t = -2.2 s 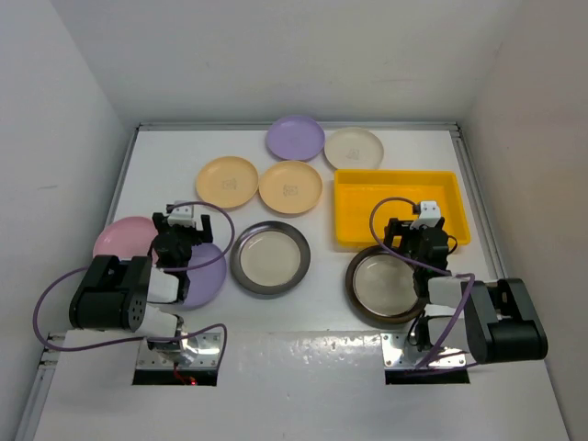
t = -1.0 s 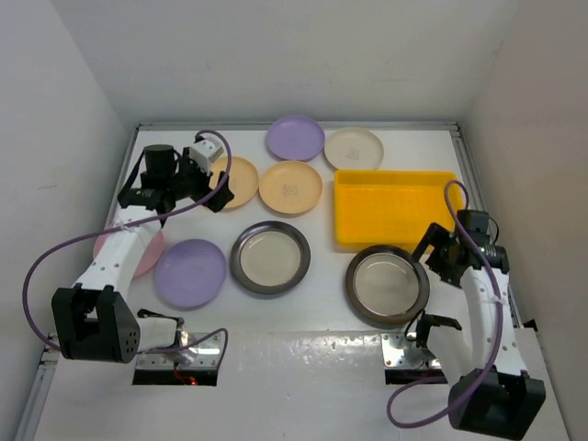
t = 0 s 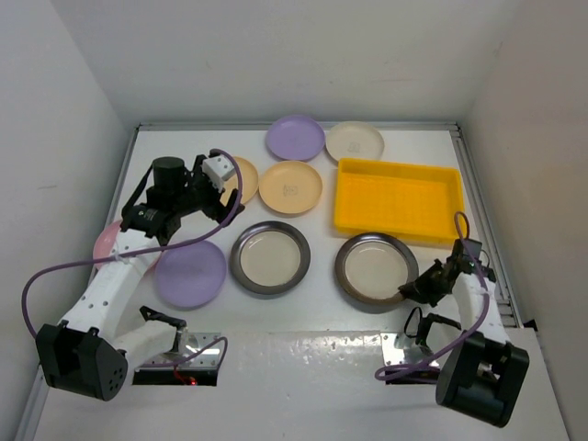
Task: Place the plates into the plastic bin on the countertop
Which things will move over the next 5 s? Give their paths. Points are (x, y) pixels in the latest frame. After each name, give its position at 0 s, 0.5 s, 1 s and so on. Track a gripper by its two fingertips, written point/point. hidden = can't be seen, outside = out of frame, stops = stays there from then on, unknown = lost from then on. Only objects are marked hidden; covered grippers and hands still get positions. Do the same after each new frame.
dark-rimmed metal plate: (376, 268) (367, 262) (358, 259) (357, 242) (377, 207) (394, 199) (397, 198) (397, 198) (397, 200) (397, 205) (398, 207)
robot's left gripper: (224, 183)/(245, 206) (224, 186)/(244, 209) (225, 187)/(245, 210) (225, 188)/(246, 211) (225, 187)/(246, 210) (222, 187)/(243, 210) (221, 191)/(242, 213) (224, 192)/(244, 214) (222, 196)/(243, 218) stops
robot's right gripper: (403, 293)/(405, 295) (391, 282)/(393, 284) (386, 271)/(387, 272) (382, 259)/(383, 260) (417, 205)/(417, 207) (419, 210)/(420, 213) (407, 199)/(430, 214) (341, 201)/(359, 202) (333, 217)/(338, 216) (338, 236)/(343, 235) (316, 220)/(339, 216)

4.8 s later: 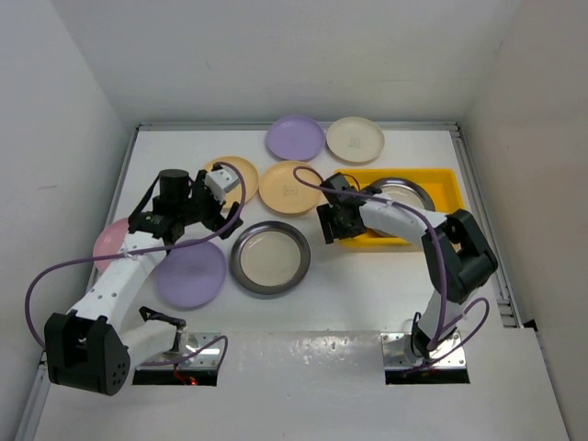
dark-rimmed metal plate: (270, 257) (270, 257) (266, 258) (272, 247) (361, 192) (394, 190) (394, 205) stops
cream plate: (355, 140) (355, 140) (355, 140) (355, 140) (355, 140) (355, 140) (355, 140) (355, 140) (355, 140) (355, 140) (361, 130)
robot's left gripper: (222, 199)/(243, 221) (215, 200)/(238, 220) (209, 205)/(233, 224) (209, 206)/(233, 224) (210, 206)/(234, 224) (208, 206)/(232, 223) (206, 204)/(230, 221) (204, 202)/(229, 218) (188, 191)/(210, 199) (180, 164)/(204, 170) (176, 159)/(199, 163)
robot's right gripper: (331, 240)/(351, 235) (296, 230)/(310, 229) (296, 259)/(304, 259) (298, 253)/(299, 253) (378, 189)/(379, 190) (418, 210)/(418, 212) (411, 215)/(420, 229) (414, 209)/(436, 221) (397, 111)/(412, 122) (379, 140)/(387, 148) (385, 148)/(385, 148)

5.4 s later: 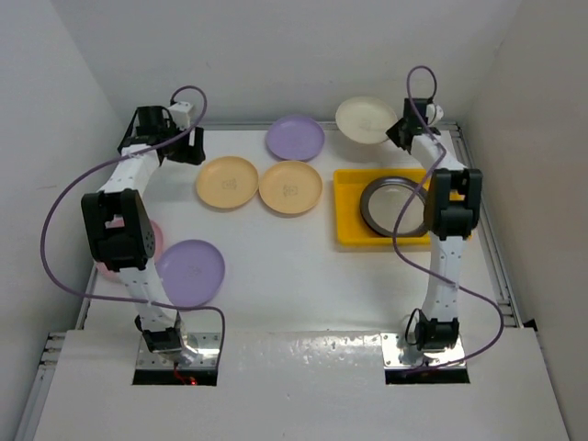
cream plate: (367, 120) (386, 179) (395, 205) stops
purple plate: (295, 138) (295, 138) (295, 138) (299, 142) (302, 145) (319, 153) (370, 188) (397, 196) (398, 200) stops
robot's left gripper: (184, 152)/(206, 157) (246, 127)/(263, 133) (269, 148)/(286, 150) (275, 147)/(281, 147) (278, 141)/(278, 141) (279, 107)/(279, 107) (371, 163)/(371, 163) (375, 176)/(375, 176) (376, 180)/(378, 181) (372, 165)/(388, 175) (216, 100)/(245, 109)
robot's right gripper: (394, 135)/(394, 135) (429, 179)/(429, 180) (425, 220)/(426, 221) (423, 210)/(435, 218) (423, 204)/(434, 211) (440, 201)/(449, 210) (464, 207)/(471, 219) (464, 217)/(470, 229) (461, 218)/(468, 230) (452, 212)/(463, 227) (335, 181)/(350, 186)

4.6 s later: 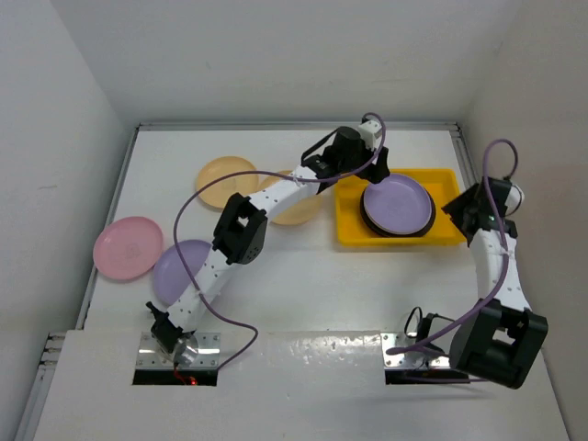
light orange plate: (288, 198) (286, 197) (284, 196) (315, 175) (361, 159) (384, 186) (398, 202) stops
light orange plate: (227, 182) (225, 182) (223, 181) (222, 181) (221, 181) (221, 181) (221, 181) (229, 183) (254, 180) (288, 177) (285, 183)
robot's left gripper: (371, 163)/(388, 173) (193, 102)/(224, 108) (106, 205)/(142, 201) (108, 209)/(144, 204) (115, 203)/(148, 198) (123, 201)/(154, 195) (137, 198)/(165, 193) (186, 189)/(205, 186) (222, 182)/(222, 182) (263, 158)/(263, 158) (263, 163)/(263, 163)
robot's right gripper: (448, 209)/(461, 224) (329, 186)/(345, 191) (311, 209)/(323, 216) (315, 204)/(316, 205) (419, 188)/(419, 188) (424, 209)/(427, 213) (419, 213)/(439, 225) (420, 198)/(441, 210) (379, 185)/(402, 187) (307, 165)/(321, 163) (316, 170)/(328, 169)

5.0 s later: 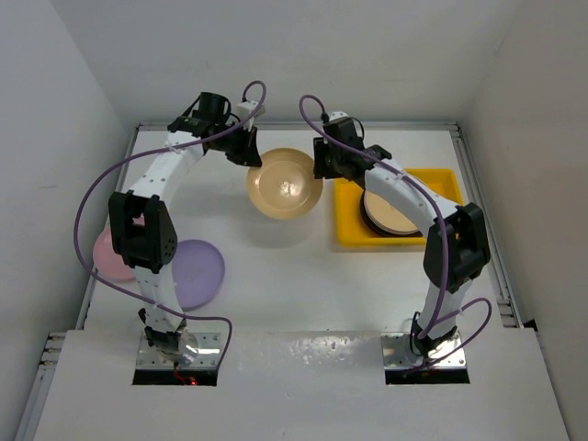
light orange plate: (285, 183) (283, 188) (351, 179) (397, 183) (400, 201) stops
pink plate: (129, 248) (129, 248) (129, 248) (129, 248) (128, 248) (127, 247) (145, 232) (214, 176) (264, 183) (272, 189) (318, 164)
robot's left gripper: (263, 164)/(263, 164) (262, 167)/(262, 167) (247, 156)/(267, 167) (136, 166)/(167, 168) (81, 185)/(116, 182) (79, 266)/(105, 257) (102, 248)/(102, 248) (180, 162)/(180, 162) (251, 160)/(251, 160) (254, 162)/(254, 162) (224, 153)/(245, 165)
robot's right gripper: (317, 170)/(329, 169) (319, 181)/(325, 180) (356, 181)/(357, 181) (434, 212)/(435, 212) (424, 209)/(443, 223) (411, 188)/(434, 197) (394, 177)/(419, 183) (333, 169)/(356, 169) (303, 174)/(318, 173) (305, 186)/(311, 185) (350, 175)/(351, 176)

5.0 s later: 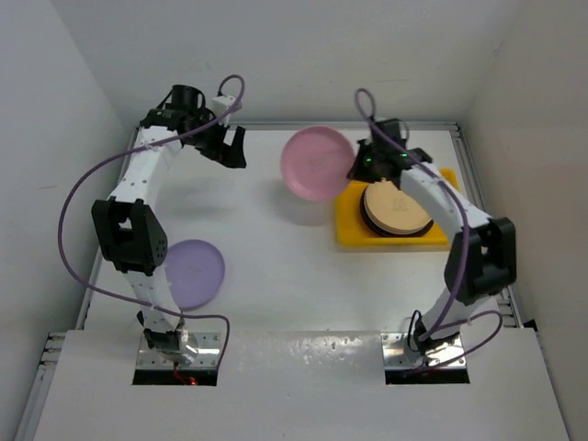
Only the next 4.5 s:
pink plate: (318, 164) (403, 189) (401, 199) stops
purple plate: (188, 273) (188, 273) (188, 273) (188, 273) (190, 276) (227, 242) (360, 178) (396, 190) (399, 197) (400, 198)
robot's left gripper: (224, 153)/(245, 165) (168, 185)/(194, 190) (150, 209)/(177, 213) (114, 229)/(143, 223) (101, 236)/(131, 228) (105, 236)/(133, 228) (106, 235)/(134, 226) (105, 233)/(133, 224) (106, 232)/(133, 224) (111, 232)/(138, 224)
robot's right gripper: (351, 175)/(352, 176) (427, 212)/(428, 213) (419, 213)/(439, 226) (294, 194)/(316, 192) (216, 260)/(229, 256) (247, 248)/(248, 248) (404, 178)/(405, 178) (429, 208)/(429, 208) (425, 205)/(443, 217) (443, 203)/(469, 225)

